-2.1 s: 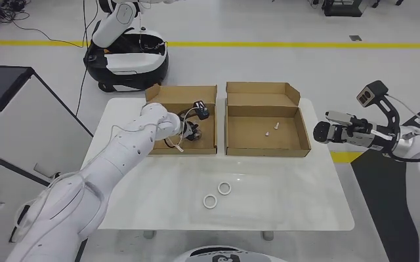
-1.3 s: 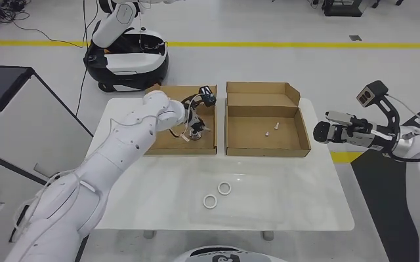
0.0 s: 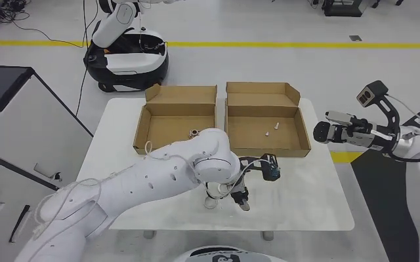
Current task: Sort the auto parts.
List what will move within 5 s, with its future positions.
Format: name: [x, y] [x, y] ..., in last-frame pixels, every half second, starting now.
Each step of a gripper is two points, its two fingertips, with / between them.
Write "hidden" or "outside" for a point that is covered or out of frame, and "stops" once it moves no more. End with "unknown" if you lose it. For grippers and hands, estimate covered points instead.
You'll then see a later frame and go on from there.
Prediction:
silver metal ring: [224, 188] [224, 188] [224, 188] [224, 188] [225, 189] [225, 190] [225, 192] [224, 192] [240, 183] [251, 159] [233, 143]
robot's left gripper: [241, 168]/[246, 212] [233, 174]/[235, 207] [227, 172]/[227, 199] [226, 175]/[225, 194] [225, 176]/[224, 193] [225, 178]/[225, 195] [224, 180]/[223, 197] [224, 187]/[224, 188] [240, 176]/[240, 177] [250, 151]/[250, 152] [233, 134]/[233, 134]

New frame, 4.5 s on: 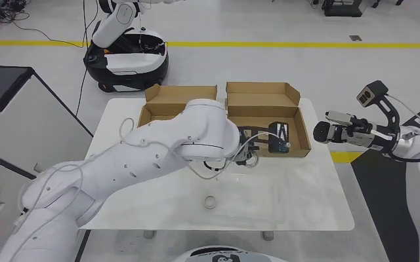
silver metal ring: [251, 159] [233, 143] [224, 122] [193, 124] [159, 127] [126, 135] [121, 139] [127, 139] [133, 138] [138, 139] [151, 117]
robot's left gripper: [250, 151]/[250, 152] [233, 134]/[233, 134] [225, 112]/[225, 113] [206, 107]/[206, 108] [171, 110]/[171, 111] [131, 115]/[130, 117] [159, 120]/[159, 121] [156, 121]/[156, 123] [137, 117]/[137, 118] [152, 122]/[151, 123] [153, 111]/[153, 112]

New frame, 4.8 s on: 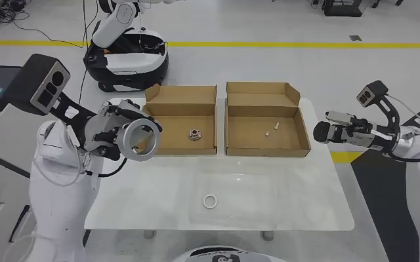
silver metal ring: [139, 140] [169, 84] [196, 94] [201, 90] [193, 103] [184, 117] [181, 125] [180, 130] stops
robot's left gripper: [152, 122]/[151, 123] [175, 72]/[175, 73] [195, 87]/[196, 88] [199, 85]/[199, 86] [193, 105]/[193, 105] [183, 113]/[183, 114] [180, 121]/[180, 121] [177, 127]/[178, 127] [177, 128]/[178, 129] [174, 121]/[180, 135] [177, 95]/[187, 126]

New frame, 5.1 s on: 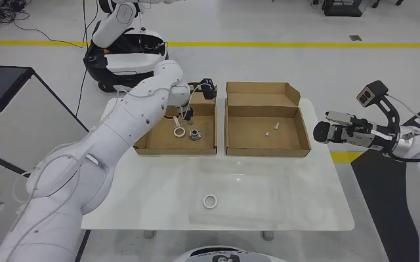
robot's left gripper: [181, 93]/[191, 126] [204, 113]/[211, 152] [216, 136]/[220, 179] [222, 154]/[225, 199] [217, 168]/[218, 208] [211, 177]/[211, 209] [210, 182]/[211, 208] [206, 180]/[206, 201] [210, 178]/[210, 196] stops

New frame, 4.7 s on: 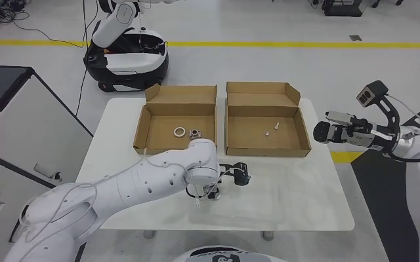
silver metal ring: [214, 194] [214, 194] [214, 193] [214, 191] [222, 184] [239, 173] [240, 172] [240, 171] [241, 168] [239, 161] [229, 152]
robot's left gripper: [213, 180]/[213, 198] [212, 179]/[212, 195] [212, 180]/[212, 194] [212, 187]/[212, 187] [222, 179]/[222, 180] [239, 162]/[239, 163] [239, 162]/[239, 163] [239, 162]/[239, 163] [239, 162]/[239, 163] [240, 154]/[240, 154] [226, 145]/[227, 145]

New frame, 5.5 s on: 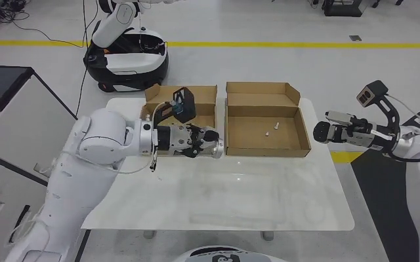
silver metal ring: [218, 148] [199, 145] [187, 145] [175, 145] [163, 145] [157, 142] [150, 138] [140, 136] [124, 136] [115, 136] [115, 136]
robot's left gripper: [219, 141]/[219, 141] [206, 134]/[206, 135] [171, 120]/[170, 121] [157, 126]/[156, 128] [173, 132]/[173, 133] [96, 108]/[95, 110] [132, 112]/[131, 113] [144, 123]/[143, 124] [129, 120]/[128, 121] stops

